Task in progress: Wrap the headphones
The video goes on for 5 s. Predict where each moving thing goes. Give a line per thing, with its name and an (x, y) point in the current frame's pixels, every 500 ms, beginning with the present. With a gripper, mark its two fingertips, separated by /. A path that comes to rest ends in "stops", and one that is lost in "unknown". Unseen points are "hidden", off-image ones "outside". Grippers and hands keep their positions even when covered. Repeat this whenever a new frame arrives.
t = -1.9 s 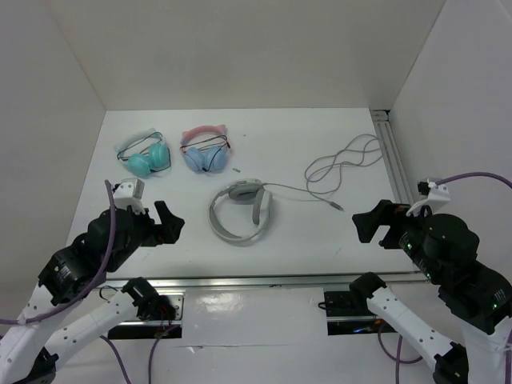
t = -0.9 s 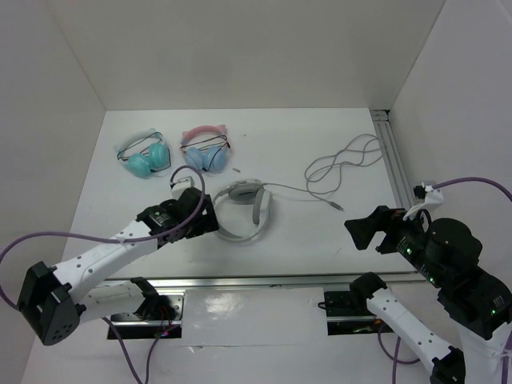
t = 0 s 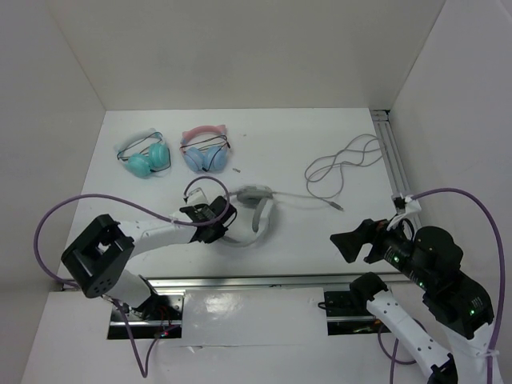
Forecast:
white-grey wired headphones: (244, 214) (222, 212) (182, 157) (181, 143) (176, 148) (167, 147) (162, 149) (178, 165) (228, 198) (238, 221) (245, 227)
robot's left gripper: (217, 234)/(218, 233) (189, 222)/(189, 222) (132, 165)/(132, 165) (142, 155)/(143, 154) (134, 162)/(134, 162) (122, 158)/(122, 158) (117, 161)/(118, 161) (136, 175)/(136, 175) (201, 182)/(202, 182) (209, 194)/(210, 194) (219, 202)/(219, 202)
robot's right gripper: (332, 234)/(355, 229) (314, 231)/(332, 221) (318, 157)/(338, 154) (238, 133)/(264, 119) (249, 173)/(269, 152) (251, 181)/(263, 169) (263, 182)/(263, 182) (279, 168)/(279, 168) (257, 194)/(257, 194) (275, 182)/(275, 182) (268, 173)/(268, 173)

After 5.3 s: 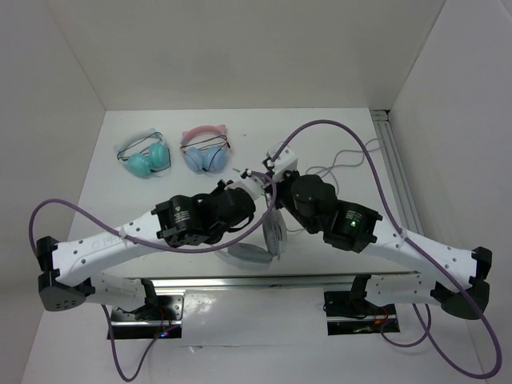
white-grey wired headphones: (248, 227) (251, 225) (247, 224) (241, 213) (230, 188) (222, 116) (209, 113) (208, 164) (232, 212) (240, 234) (228, 196)
robot's left gripper: (218, 198)/(218, 198) (218, 197)/(218, 197) (218, 194)/(218, 194) (222, 193)/(222, 193) (186, 164)/(186, 164) (175, 109)/(175, 109) (144, 103)/(144, 103) (165, 157)/(166, 157) (201, 200)/(202, 201) (210, 211)/(211, 211) (196, 184)/(196, 184)
robot's right gripper: (265, 176)/(265, 176) (268, 167)/(268, 167) (263, 167)/(263, 167) (244, 184)/(248, 176) (234, 211)/(239, 202) (237, 238)/(238, 238) (237, 253)/(237, 253) (236, 222)/(236, 222) (275, 167)/(275, 167) (282, 157)/(282, 157) (239, 190)/(242, 187)

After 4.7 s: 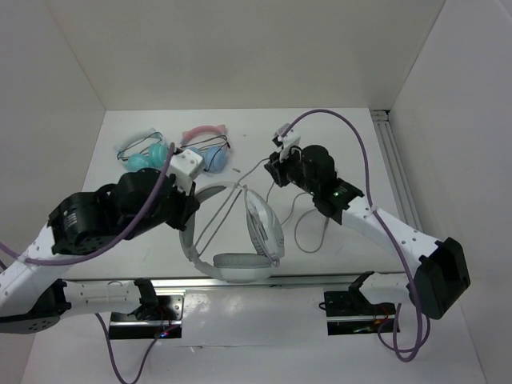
white-grey wired headphones: (232, 232) (224, 165) (211, 110) (203, 141) (220, 191) (253, 223) (248, 214) (241, 203) (240, 145) (248, 133) (246, 136)
robot's left gripper: (198, 203)/(198, 204) (177, 159)/(177, 159) (161, 119)/(161, 119) (158, 150)/(158, 150) (186, 187)/(186, 187) (224, 212)/(225, 213) (210, 195)/(210, 195) (198, 182)/(199, 182) (181, 124)/(181, 124) (197, 130)/(197, 130) (198, 132)/(198, 132)
robot's right gripper: (264, 166)/(267, 163) (237, 218)/(240, 216) (241, 238)/(241, 238) (234, 253)/(234, 253) (249, 199)/(249, 199) (291, 162)/(291, 162) (274, 149)/(275, 148) (251, 176)/(253, 174) (232, 214)/(236, 211) (242, 191)/(253, 184) (222, 215)/(238, 199)

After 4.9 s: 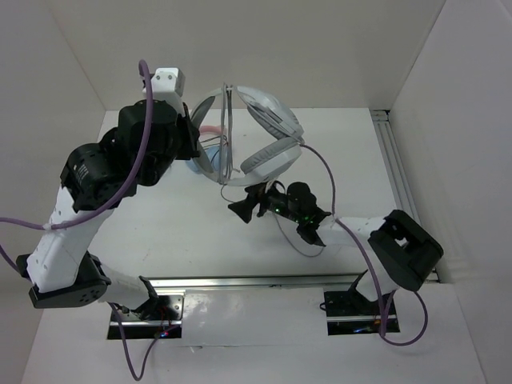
white-grey wired headphones: (246, 135) (249, 139) (245, 141) (243, 143) (240, 144) (229, 138) (220, 107) (211, 130) (210, 172) (226, 216) (214, 172)
robot's left gripper: (196, 131)/(197, 131) (199, 134)/(200, 134) (196, 136)/(197, 136) (193, 138)/(194, 138) (191, 138)/(191, 138) (184, 136)/(184, 136) (170, 113)/(171, 112) (174, 134)/(174, 134) (166, 178)/(167, 178) (190, 210)/(190, 210) (174, 177)/(174, 177)
robot's right gripper: (229, 206)/(244, 190) (227, 219)/(238, 210) (215, 229)/(228, 212) (226, 221)/(241, 203) (237, 202)/(244, 195) (253, 206)/(253, 206) (234, 243)/(234, 243) (231, 273)/(231, 273) (232, 250)/(232, 250) (267, 160)/(267, 160) (235, 208)/(235, 208)

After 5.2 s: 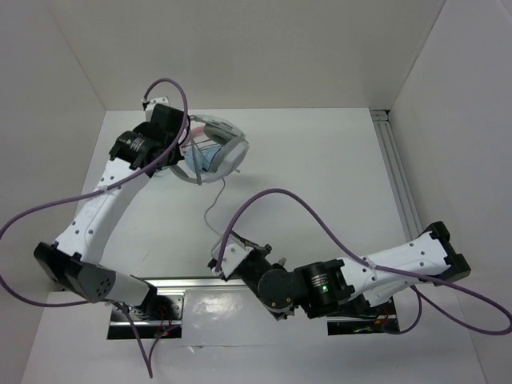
white-grey wired headphones: (208, 149) (212, 176) (231, 212) (240, 218) (226, 202) (227, 177) (227, 155) (226, 155) (224, 156) (224, 160) (214, 149)
robot's left gripper: (167, 156)/(167, 156) (168, 175)/(169, 175) (193, 204)/(194, 204) (202, 203)/(202, 203) (186, 185)/(187, 186) (178, 160)/(178, 160) (178, 149)/(178, 149) (174, 146)/(174, 146) (174, 149)/(175, 149) (174, 152)/(175, 152) (165, 147)/(165, 147)
robot's right gripper: (227, 229)/(227, 229) (225, 233)/(225, 233) (261, 151)/(261, 151) (267, 140)/(267, 140) (236, 158)/(237, 158) (232, 217)/(233, 216) (239, 221)/(240, 219) (236, 216)/(239, 213) (232, 223)/(238, 216) (240, 218)/(246, 211) (251, 216)/(251, 216)

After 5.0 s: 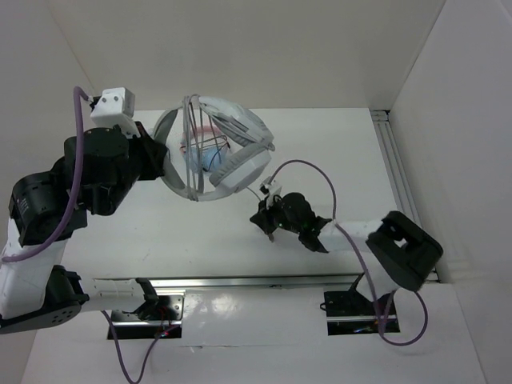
white-grey wired headphones: (213, 148) (205, 137) (215, 188) (236, 241) (249, 238) (237, 252) (232, 231) (235, 226) (226, 205) (207, 214) (200, 216)
robot's left gripper: (163, 146)/(163, 146) (168, 127)/(168, 127) (175, 183)/(175, 183) (205, 221)/(205, 221) (216, 221)/(216, 221) (209, 224)/(209, 224) (197, 205)/(198, 205) (203, 200)/(204, 200) (181, 193)/(182, 193) (166, 223)/(166, 223) (162, 232)/(163, 232)
robot's right gripper: (250, 219)/(250, 219) (231, 269)/(231, 269) (226, 265)/(226, 265) (252, 198)/(252, 198) (276, 179)/(276, 179) (261, 186)/(266, 180) (250, 208)/(254, 202) (246, 213)/(263, 193) (274, 205)/(300, 200) (277, 214)/(304, 210) (274, 228)/(301, 222)

